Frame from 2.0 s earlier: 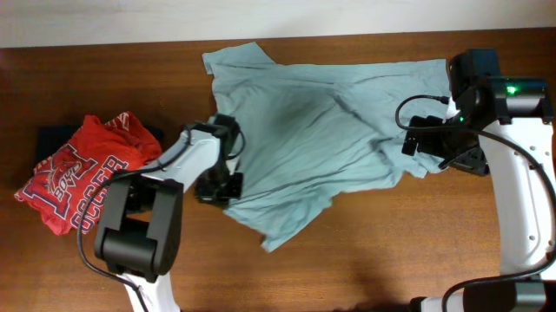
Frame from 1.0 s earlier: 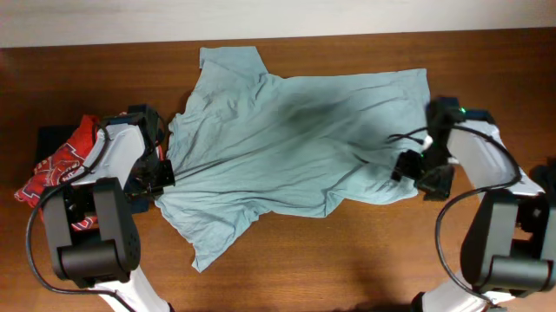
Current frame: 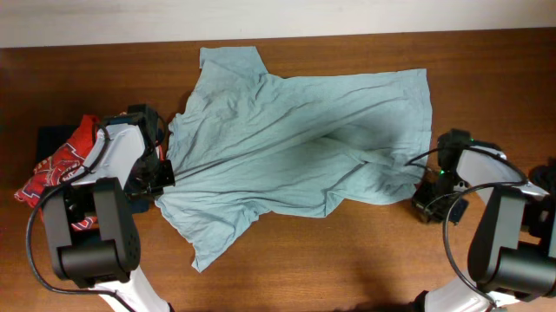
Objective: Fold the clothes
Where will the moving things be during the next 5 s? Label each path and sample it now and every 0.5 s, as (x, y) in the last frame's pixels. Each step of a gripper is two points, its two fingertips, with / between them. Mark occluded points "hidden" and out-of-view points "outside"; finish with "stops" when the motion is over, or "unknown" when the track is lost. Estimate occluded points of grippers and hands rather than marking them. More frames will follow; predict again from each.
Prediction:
light blue t-shirt: (290, 148) (290, 148) (295, 152) (302, 157) (310, 162) (314, 164) (314, 164) (314, 164) (320, 167) stops
robot's left gripper: (152, 198)/(152, 198) (152, 198)/(152, 198) (152, 198)/(152, 198) (151, 195)/(151, 195) (137, 182)/(154, 178) (179, 118)/(189, 118) (225, 104)/(226, 104) (223, 105)/(225, 106) (205, 102)/(208, 103) (220, 71)/(224, 72) (229, 98)/(234, 99)
robot's right gripper: (424, 221)/(425, 221) (392, 183)/(412, 198) (413, 206)/(413, 206) (458, 237)/(459, 237) (468, 234)/(478, 242) (445, 144)/(458, 154) (398, 117)/(398, 117) (401, 134)/(401, 134) (416, 139)/(421, 141) (418, 102)/(419, 102) (404, 112)/(404, 112)

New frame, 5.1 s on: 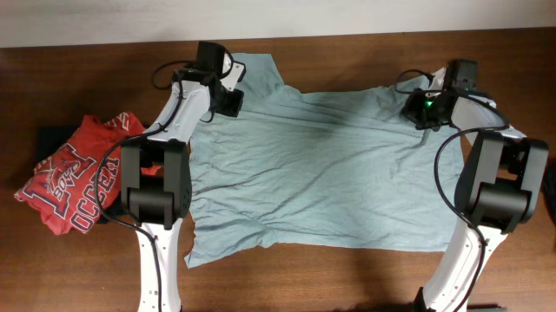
robot's left gripper: (228, 102)/(234, 104) (225, 93)/(241, 98) (232, 92)/(249, 100) (224, 116)/(235, 122) (181, 117)/(200, 123) (185, 160)/(204, 164) (221, 211)/(232, 212) (226, 242)/(229, 241) (221, 240)/(229, 238) (215, 223)/(231, 221) (188, 243)/(212, 235)
robot's right gripper: (403, 111)/(403, 111) (403, 89)/(404, 90) (434, 83)/(442, 88) (443, 103)/(455, 107) (440, 144)/(457, 150) (422, 173)/(440, 181) (401, 220)/(402, 220) (402, 237)/(402, 237) (405, 238)/(405, 238) (400, 221)/(407, 226) (403, 198)/(422, 209)

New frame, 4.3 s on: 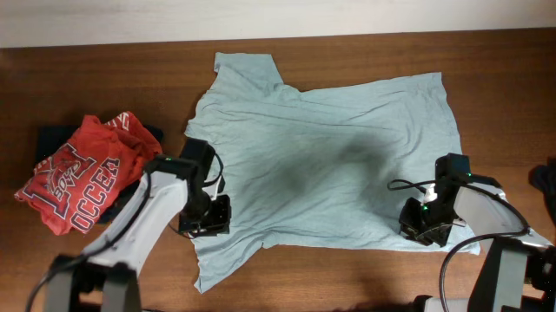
robot's left gripper: (217, 232)/(227, 230) (199, 228)/(218, 225) (192, 275)/(216, 262) (196, 291)/(218, 277) (214, 282)/(216, 280) (218, 226)/(221, 224) (214, 204)/(217, 202) (215, 202)/(217, 201) stops
robot's right gripper: (400, 232)/(406, 236) (403, 196)/(422, 206) (403, 198)/(422, 209) (403, 199)/(422, 210) (403, 199)/(422, 210) (403, 199)/(423, 210) (409, 210)/(429, 224) (451, 228)/(470, 255) (459, 239)/(473, 262) (470, 233)/(483, 256) (464, 245)/(471, 258)

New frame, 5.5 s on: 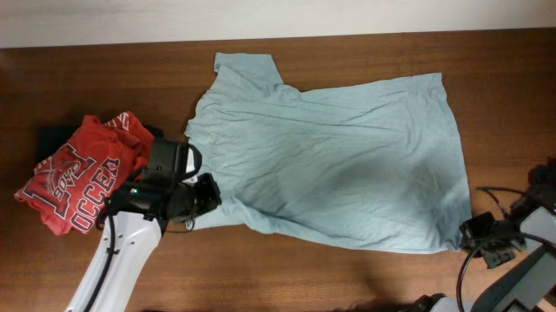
light blue t-shirt: (326, 161) (327, 152) (322, 141) stops
robot's left gripper: (213, 196)/(216, 194) (205, 184)/(208, 183) (196, 177)/(200, 176) (193, 163)/(199, 163) (187, 155)/(205, 154) (206, 163)/(225, 168) (236, 188)/(248, 196) (233, 173)/(242, 180) (221, 155)/(229, 163) (235, 181)/(245, 188) (237, 185)/(245, 192)
robot's right gripper: (463, 247)/(463, 247) (487, 218)/(487, 218) (473, 178)/(473, 178) (466, 152)/(466, 152) (455, 136)/(470, 159) (448, 147)/(466, 170) stops

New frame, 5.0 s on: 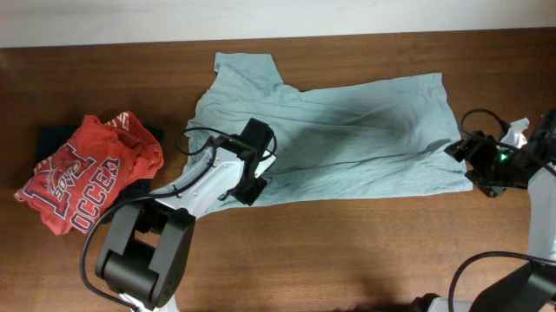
robot's left gripper: (237, 185)/(245, 192) (234, 177)/(238, 180) (236, 179)/(242, 185) (242, 185)/(251, 191) (241, 185)/(242, 187) (245, 167)/(249, 171) (236, 185)/(248, 193) (233, 189)/(241, 195) (233, 181)/(239, 185) (242, 161)/(247, 165) (236, 175)/(246, 183)

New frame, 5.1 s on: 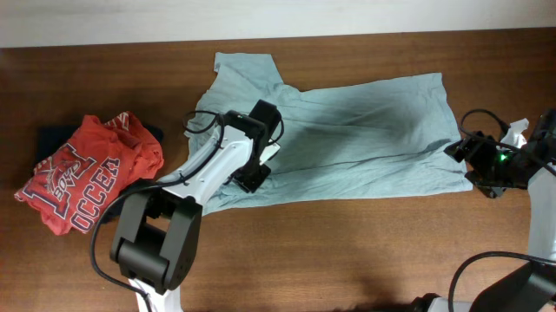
robot's left gripper: (237, 177)/(247, 185) (237, 182)/(247, 190) (232, 186)/(241, 196) (227, 188)/(236, 198) (231, 185)/(232, 186) (235, 167)/(236, 168) (241, 144)/(248, 153) (242, 163)/(246, 167) (248, 174)/(248, 174) (238, 133)/(240, 134) (238, 147)/(241, 149)

